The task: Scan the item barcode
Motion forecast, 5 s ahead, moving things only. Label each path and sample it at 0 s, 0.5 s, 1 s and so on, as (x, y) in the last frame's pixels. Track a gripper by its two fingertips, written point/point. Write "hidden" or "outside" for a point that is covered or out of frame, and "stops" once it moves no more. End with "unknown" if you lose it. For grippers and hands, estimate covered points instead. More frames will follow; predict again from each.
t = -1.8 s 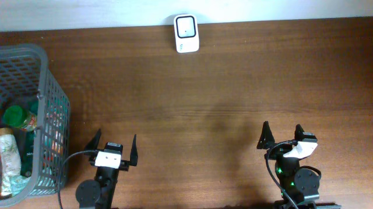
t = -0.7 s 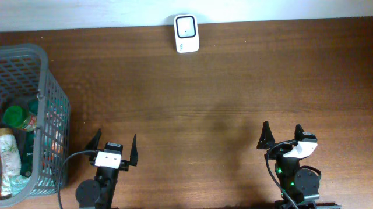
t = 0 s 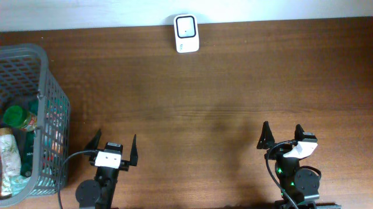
green-lidded jar: (20, 118) (20, 118) (20, 118) (20, 118) hidden hidden (20, 118) (20, 118) (20, 118) (20, 118) (22, 96)
robot's left gripper: (102, 130)/(134, 136) (96, 126)/(130, 131) (82, 98)/(121, 105) (83, 80)/(121, 88) (80, 55)/(117, 62) (25, 48)/(69, 42) outside/(0, 79) outside/(18, 99) outside/(19, 106) (8, 127)/(31, 108) (17, 120)/(30, 110)

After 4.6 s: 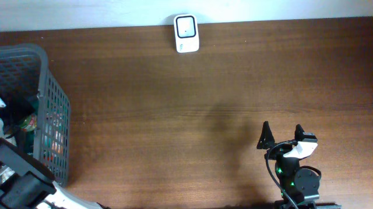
green-lidded jar: (20, 118) (22, 90) (24, 62) (47, 54) (105, 74) (162, 95) (192, 98) (197, 94) stops
robot's left gripper: (9, 127)/(32, 109) (17, 120)/(30, 110) outside (60, 42)/(82, 38) (148, 75)/(165, 77) (173, 91)/(189, 93) (190, 96)/(205, 98) (180, 83)/(207, 86) (37, 58)/(69, 40) outside outside

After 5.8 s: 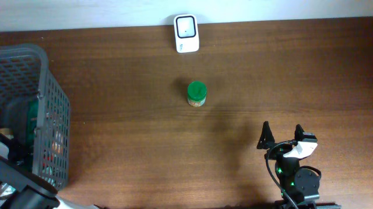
white tube with gold cap: (9, 161) hidden hidden (89, 48) (137, 82) (167, 100) (174, 103) stops
robot's left gripper: (5, 171)/(23, 158) (10, 157)/(12, 156) outside (98, 57)/(100, 57) (141, 85)/(141, 85) (169, 103)/(169, 103) (168, 105)/(179, 104) (105, 45)/(123, 39) outside outside/(8, 98) (21, 128)/(43, 112)

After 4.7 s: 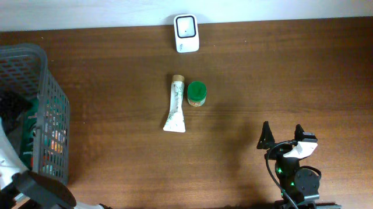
green 3M gloves packet: (38, 137) (38, 137) (38, 137) (38, 137) (38, 137) (16, 104) (30, 62) (103, 76) (150, 96) (154, 102) (153, 104)
robot's left gripper: (10, 126)/(27, 107) (23, 128)/(46, 114) (26, 127)/(51, 117) (37, 131)/(61, 123) (44, 126)/(48, 125) (10, 94)/(12, 94) outside (114, 56)/(115, 55) (150, 80)/(153, 79) (136, 78)/(153, 74) (13, 54)/(40, 37)

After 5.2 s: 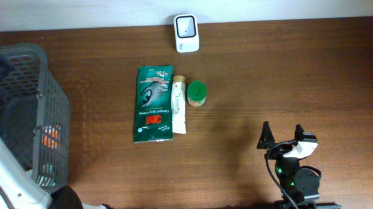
small orange box: (51, 137) (51, 137) (51, 137) (51, 137) (50, 138) (48, 137) (81, 122) (139, 98) (197, 74) (216, 81) (224, 94)
robot's left gripper: outside/(0, 59) outside (12, 136)/(27, 120) (24, 138)/(40, 124) (40, 138)/(53, 127) (52, 133)/(52, 133) outside (88, 44)/(88, 44) (191, 58)/(191, 58) (227, 78)/(227, 78) (225, 83)/(235, 83)

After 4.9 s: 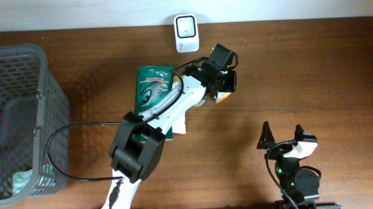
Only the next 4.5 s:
small orange box: (222, 92) (231, 99) stops
light teal packet: (24, 181) (24, 181) (24, 181) (24, 181) (24, 181) (24, 181) (24, 181) hidden hidden (212, 103)
robot's left gripper: (226, 83)/(236, 83) (188, 53)/(201, 53) outside/(10, 49) outside/(5, 125) (21, 174)/(29, 156) (32, 182)/(40, 168) (33, 177)/(33, 177) outside (124, 48)/(124, 48) (211, 89)/(211, 89)

